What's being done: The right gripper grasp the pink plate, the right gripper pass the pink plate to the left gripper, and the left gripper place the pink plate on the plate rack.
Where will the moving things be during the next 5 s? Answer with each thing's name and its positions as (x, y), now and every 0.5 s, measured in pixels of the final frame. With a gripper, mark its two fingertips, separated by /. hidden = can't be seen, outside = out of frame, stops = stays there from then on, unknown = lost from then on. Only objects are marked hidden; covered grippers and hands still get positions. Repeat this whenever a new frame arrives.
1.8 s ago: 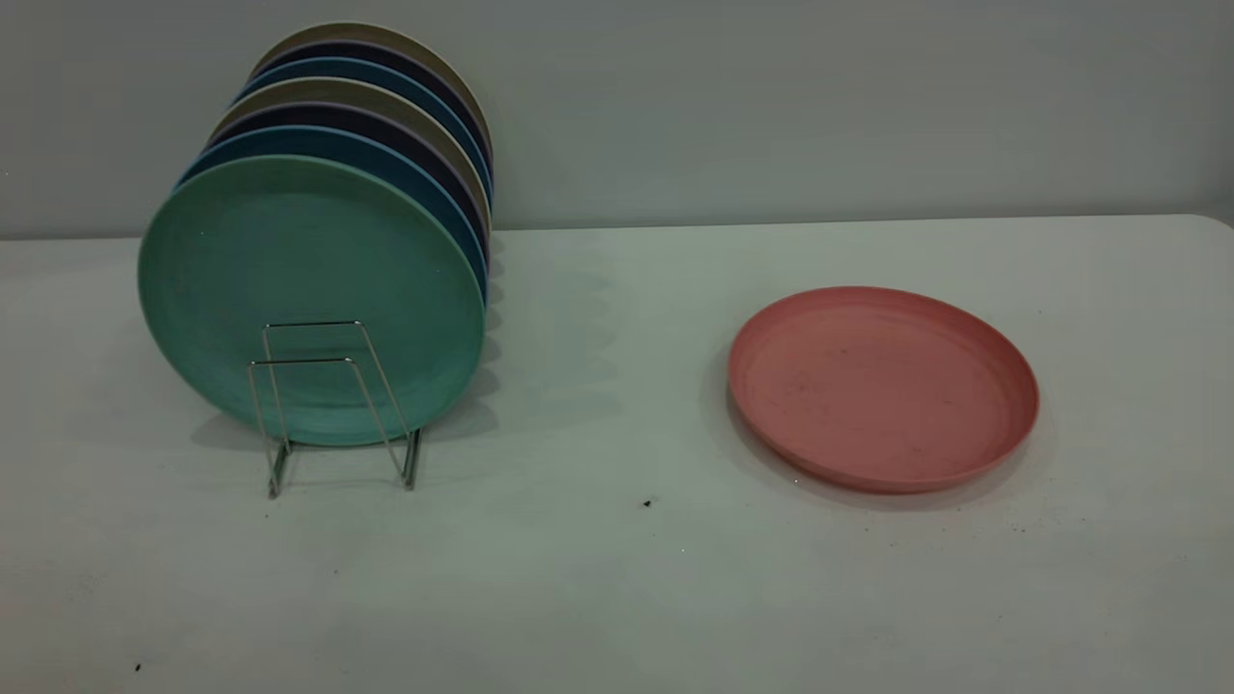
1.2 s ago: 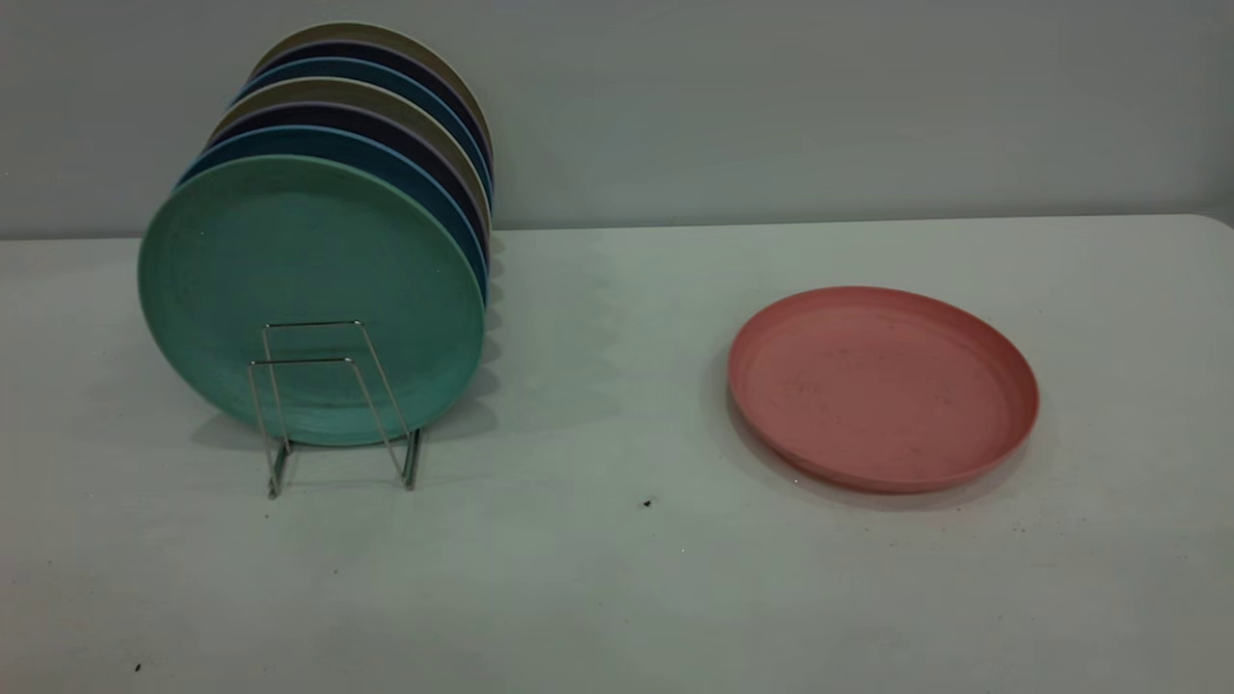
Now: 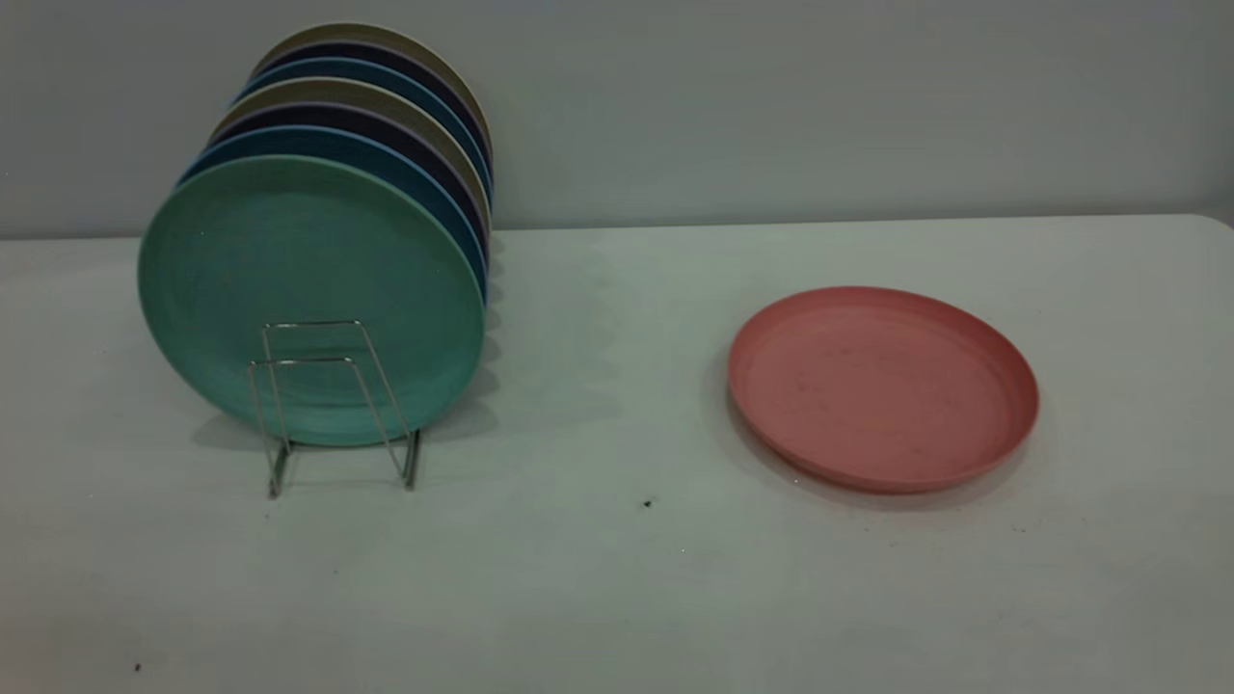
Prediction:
pink plate: (883, 387) (883, 387) (883, 387) (883, 387) (882, 389) (876, 396) (871, 403) (864, 402) (850, 349) (730, 366) (608, 376)
robot's left gripper: outside outside outside outside outside outside outside outside (27, 225)/(83, 175) (217, 260)/(265, 207) (246, 252)/(291, 198)
robot's right gripper: outside outside (945, 261)/(987, 277) (1052, 280)/(1084, 306) (1047, 374)/(1078, 396) (1035, 388)/(1067, 411) (996, 400)/(1024, 421) (992, 412)/(994, 413) (989, 348)/(991, 349) (869, 330)/(870, 331) (740, 366)/(741, 367)

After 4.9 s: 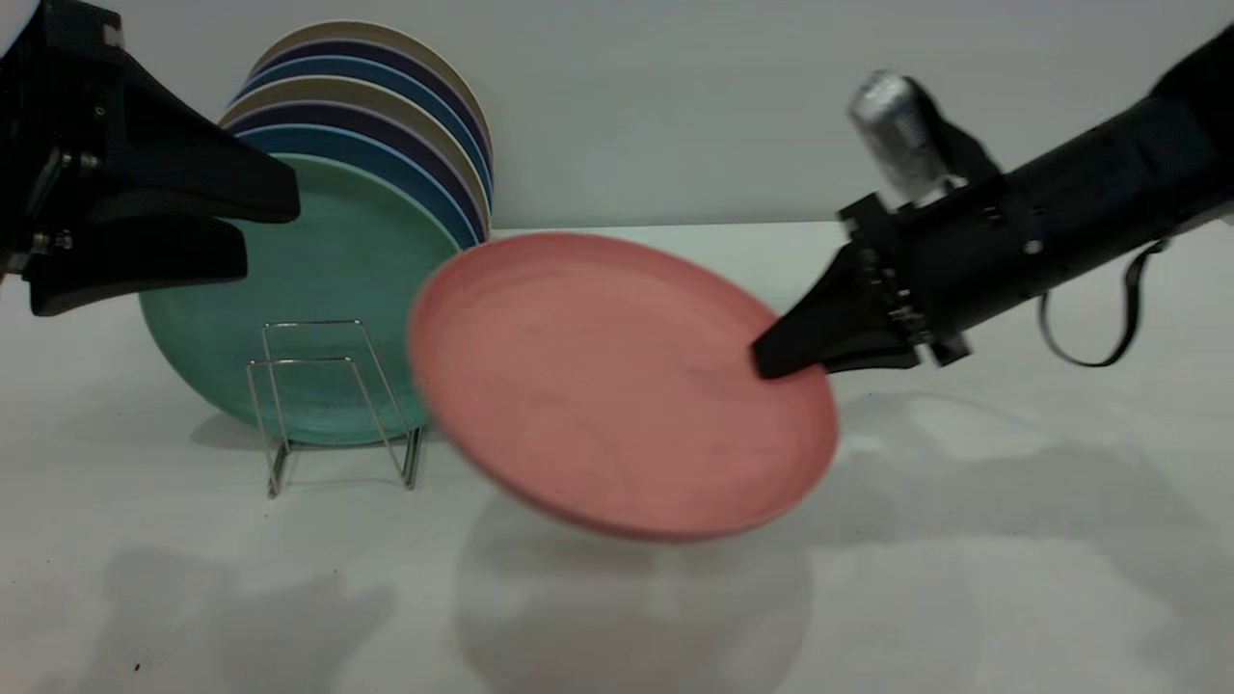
pink plate: (623, 386) (532, 327) (442, 349) (381, 373) (348, 378) (318, 379) (287, 353) (253, 240) (220, 127) (237, 172) (249, 213)
robot's left gripper: (246, 252)/(291, 198) (246, 253)/(291, 197) (258, 265)/(301, 205) (293, 292)/(319, 252) (293, 288)/(302, 276) (263, 298)/(274, 291) (269, 197)/(277, 201) (227, 11)/(225, 28) outside/(265, 8) (297, 51)/(295, 66) (309, 98)/(307, 112)
robot's right gripper: (763, 363)/(764, 364) (686, 297)/(687, 298) (634, 315)/(636, 316) (575, 329)/(577, 331) (568, 304)/(589, 326) (737, 226)/(764, 280) (988, 402)/(990, 404) (1048, 416)/(1049, 416) stops

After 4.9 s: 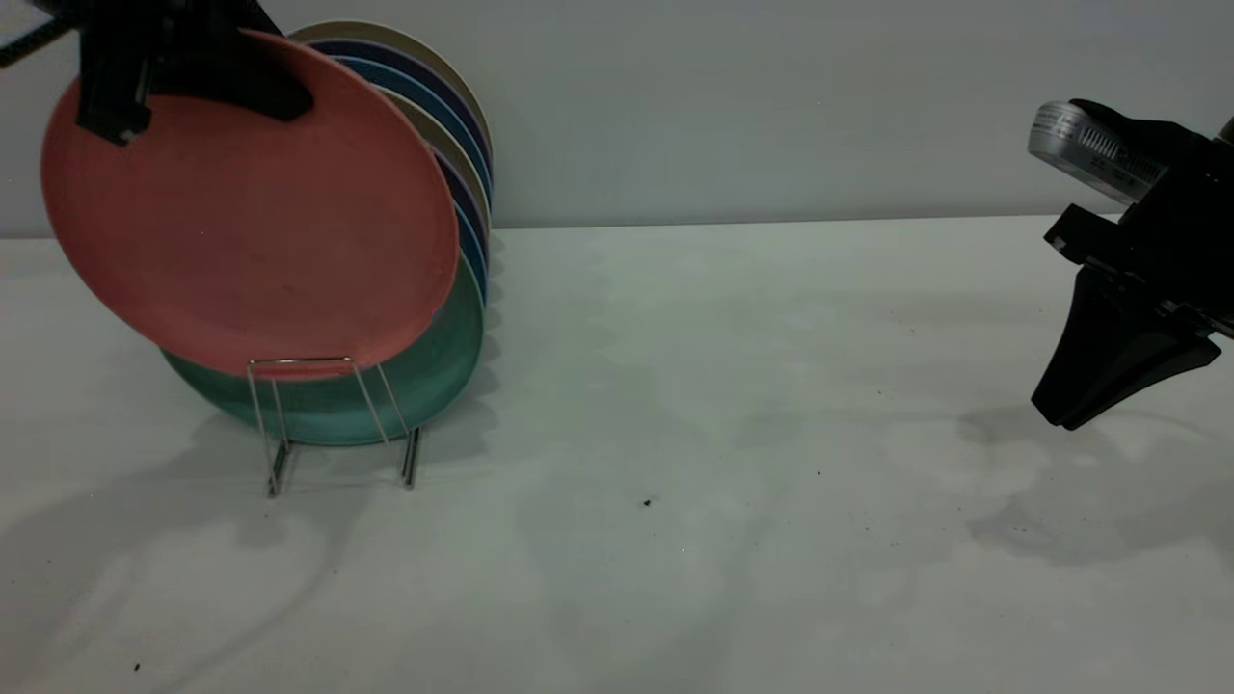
pink plate: (251, 206) (242, 236) (269, 313) (286, 328) (299, 335) stops
robot's left gripper: (307, 89)/(305, 103) (305, 120)/(303, 136) (293, 127)/(283, 175) (294, 149)/(288, 192) (223, 11)/(260, 17) outside/(37, 37) outside outside outside outside outside
robot's right gripper: (1047, 412)/(1050, 413) (1047, 412)/(1050, 413) (1049, 413)/(1052, 414) (1049, 413)/(1052, 414) (1030, 383)/(1036, 386) outside outside outside outside outside outside

